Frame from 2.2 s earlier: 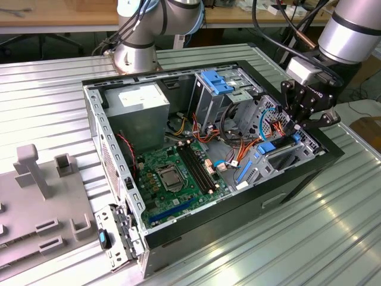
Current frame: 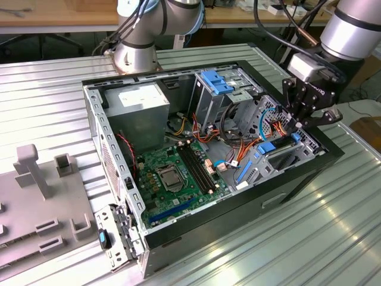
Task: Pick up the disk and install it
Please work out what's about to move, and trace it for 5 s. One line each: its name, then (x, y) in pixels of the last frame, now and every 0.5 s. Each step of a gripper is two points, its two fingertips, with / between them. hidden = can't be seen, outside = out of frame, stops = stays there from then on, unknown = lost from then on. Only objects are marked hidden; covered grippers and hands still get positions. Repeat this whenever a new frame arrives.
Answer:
gripper: (291, 129)/(292, 130) (294, 126)/(294, 126) (296, 123)/(296, 123) (300, 118)/(301, 118) (303, 113)/(303, 114) (300, 110)/(300, 110) (294, 104)/(294, 104) (290, 102)/(290, 102) (285, 101)/(285, 101) (284, 100)/(284, 100) (283, 98)/(283, 98)

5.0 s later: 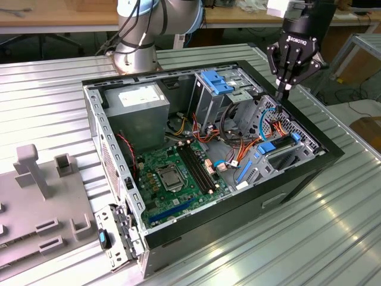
gripper: (283, 98)/(283, 98) (282, 99)/(283, 99) (285, 101)/(285, 101) (285, 101)/(285, 101) (285, 101)/(285, 101) (282, 100)/(289, 102) (279, 99)/(291, 103) (277, 100)/(289, 104) (275, 101)/(287, 105) (275, 103)/(287, 107) (276, 105)/(288, 108)

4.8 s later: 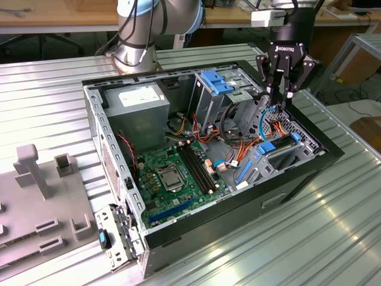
gripper: (276, 105)/(288, 108) (277, 106)/(289, 109) (277, 106)/(289, 109) (277, 107)/(289, 110) (279, 108)/(287, 110) (279, 108)/(287, 110) (280, 108)/(285, 109) (282, 108)/(284, 109) (282, 109)/(284, 109) (284, 111)/(287, 112) (288, 117)/(291, 117)

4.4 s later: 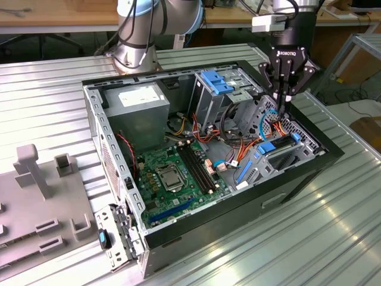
blue SATA data cable: (266, 122) (266, 123) (267, 125) (266, 126) (265, 127) stops
gripper: (283, 111)/(286, 111) (287, 116)/(290, 117) (289, 120)/(291, 121) (287, 123)/(290, 125) (283, 125)/(285, 127) (280, 126)/(283, 128) (280, 128)/(283, 130) (282, 129)/(284, 131) (282, 130)/(284, 132) stops

